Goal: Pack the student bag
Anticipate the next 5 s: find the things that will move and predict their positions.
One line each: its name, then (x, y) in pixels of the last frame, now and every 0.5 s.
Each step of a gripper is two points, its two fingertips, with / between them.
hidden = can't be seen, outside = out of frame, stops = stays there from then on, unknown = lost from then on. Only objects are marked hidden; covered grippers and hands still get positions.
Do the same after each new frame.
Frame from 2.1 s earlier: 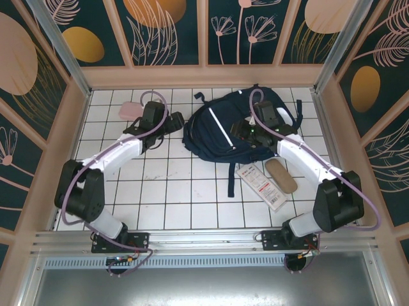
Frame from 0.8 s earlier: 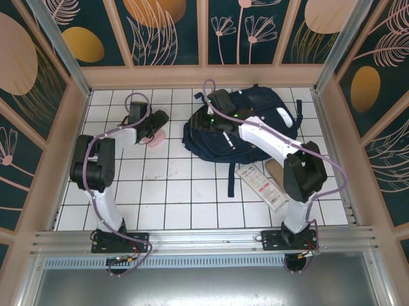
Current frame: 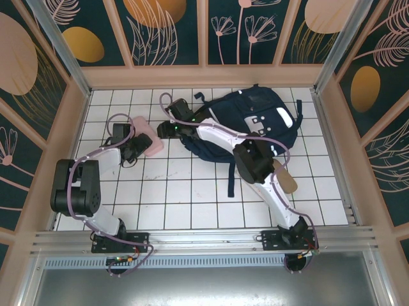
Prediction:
pink pencil case: (146, 136) (145, 136) (146, 136) (146, 131) (146, 128) (146, 125) (150, 124) (159, 125) (184, 123) (211, 122) (221, 128)
robot's left gripper: (136, 153)/(147, 142) (141, 151)/(150, 142) (147, 151)/(152, 142) (148, 144)/(152, 135) (150, 143)/(152, 139) (148, 140)/(151, 135) (149, 139)/(151, 135) (152, 138)/(155, 134) (180, 136)/(183, 133) (214, 136)/(217, 133) (221, 140)/(229, 133)
robot's right gripper: (161, 133)/(170, 132) (158, 138)/(164, 138) (162, 136)/(166, 136) (164, 137)/(168, 137) (162, 137)/(170, 137) (178, 116)/(188, 114) (203, 134)/(213, 130) (212, 132)/(212, 132) (222, 104)/(222, 104) (228, 98)/(228, 98) (230, 99)/(231, 99)

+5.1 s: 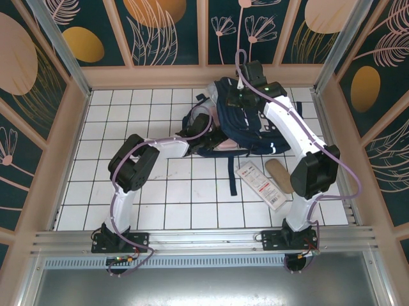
navy blue backpack: (243, 120) (243, 120) (243, 121) (243, 122) (243, 124) (243, 124) (243, 124) (242, 124) (237, 127) (231, 130) (226, 130)
robot's left gripper: (219, 141)/(230, 133) (201, 135)/(219, 126) (191, 138)/(204, 133) (203, 137)/(215, 131) (196, 152)/(208, 146) (207, 146)/(217, 142) (216, 142)/(223, 139) (214, 136)/(223, 131) (202, 140)/(215, 135) (183, 137)/(200, 132) (165, 143)/(184, 142)
robot's right gripper: (231, 99)/(231, 99) (230, 101)/(231, 101) (230, 103)/(230, 103) (230, 104)/(230, 104) (231, 104)/(231, 104) (232, 105)/(232, 105) (231, 105)/(232, 105) (232, 108)/(232, 108) (237, 114)/(249, 116) (254, 156)/(264, 159) (235, 163)/(243, 166)

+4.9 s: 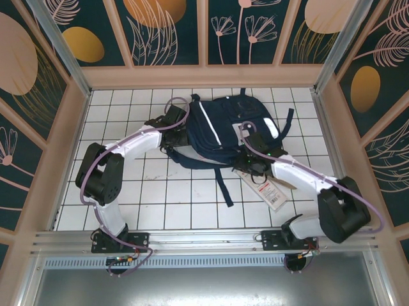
navy blue backpack: (227, 132) (223, 122) (221, 119) stops
flat white stationery package: (262, 186) (262, 186) (260, 186) (257, 186) (253, 187) (247, 188) (238, 189) (230, 190) stops
robot's left gripper: (171, 141)/(189, 139) (149, 142)/(170, 144) (154, 133)/(176, 131) (174, 147)/(190, 141) (196, 162)/(212, 156) (209, 176)/(223, 172) (215, 176)/(229, 173) (212, 177)/(225, 173) (204, 189)/(217, 184) (211, 183)/(223, 179) (211, 182)/(223, 178)
robot's right gripper: (239, 164)/(248, 167) (229, 152)/(237, 154) (233, 139)/(244, 142) (250, 173)/(262, 176) (239, 179)/(250, 184) (242, 166)/(253, 172) (245, 185)/(257, 193) (228, 182)/(239, 190) (230, 174)/(243, 179) (230, 184)/(240, 188) (231, 184)/(241, 188)

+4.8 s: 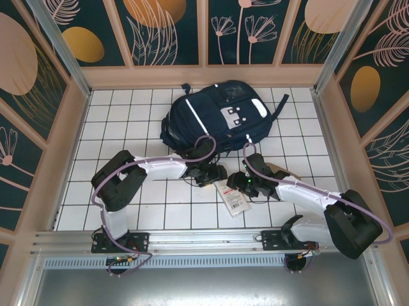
flat white stationery package: (229, 191) (230, 190) (227, 190) (227, 188) (212, 178) (186, 162) (159, 147) (161, 146) (163, 145) (177, 126) (195, 117)
robot's left gripper: (211, 182)/(224, 178) (210, 184)/(222, 179) (216, 186)/(226, 181) (221, 184)/(224, 182) (222, 178)/(222, 178) (191, 150)/(192, 149) (155, 142)/(155, 142) (153, 142)/(154, 142) (158, 140)/(159, 140) (170, 123)/(170, 123) (192, 109)/(192, 109)
robot's right gripper: (230, 184)/(239, 188) (238, 179)/(247, 182) (231, 192)/(235, 193) (232, 192)/(235, 194) (234, 172)/(239, 174) (223, 139)/(229, 141) (195, 125)/(203, 124) (188, 129)/(196, 126) (192, 124)/(192, 124) (212, 94)/(212, 94) (211, 95)/(211, 95)

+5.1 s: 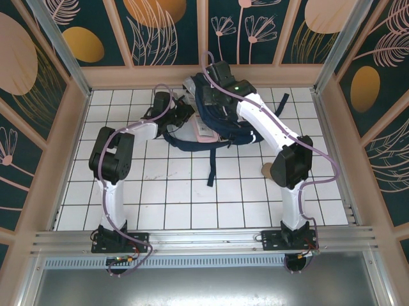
navy blue backpack: (218, 115) (218, 117) (224, 119) (239, 123) (248, 125) stops
tan glasses case: (281, 176) (281, 176) (281, 176) (281, 176) (281, 176) (279, 176) (264, 182) (257, 183) (254, 182) stops
robot's left gripper: (194, 111)/(194, 111) (190, 117)/(198, 110) (176, 120)/(188, 112) (169, 123)/(182, 115) (169, 131)/(181, 124) (180, 137)/(192, 130) (193, 146)/(206, 140) (200, 155)/(213, 151) (201, 157)/(215, 153) (211, 155)/(223, 154) (241, 169)/(252, 173)
robot's right gripper: (212, 95)/(212, 95) (211, 97)/(211, 97) (219, 102)/(232, 104) (253, 122)/(274, 132) (256, 130)/(276, 141) (288, 161)/(303, 178) (256, 170)/(270, 186) (249, 174)/(265, 189) (249, 175)/(267, 189) (247, 171)/(266, 183) (272, 150)/(289, 166)

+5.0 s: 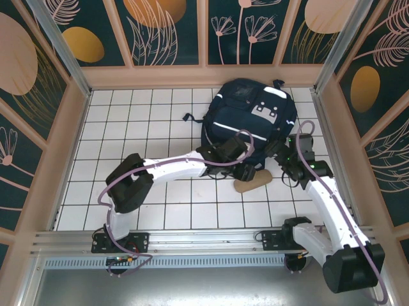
tan glasses case: (253, 181) (254, 180) (255, 182) (251, 176) (247, 170) (234, 161) (206, 146) (195, 142) (194, 141) (200, 144) (208, 132)
robot's left gripper: (241, 169)/(251, 173) (248, 174)/(259, 183) (248, 174)/(260, 185) (245, 181)/(255, 193) (237, 180)/(247, 189) (221, 157)/(233, 163) (188, 147)/(202, 148) (186, 149)/(199, 151) (185, 149)/(198, 150) (189, 152)/(202, 154) (201, 137)/(213, 136)
robot's right gripper: (271, 150)/(288, 166) (276, 149)/(292, 166) (275, 150)/(291, 167) (280, 148)/(295, 166) (279, 145)/(293, 161) (258, 134)/(273, 142) (234, 137)/(247, 135) (227, 142)/(241, 136) (232, 143)/(240, 139) (234, 132)/(235, 132) (238, 108)/(239, 108)

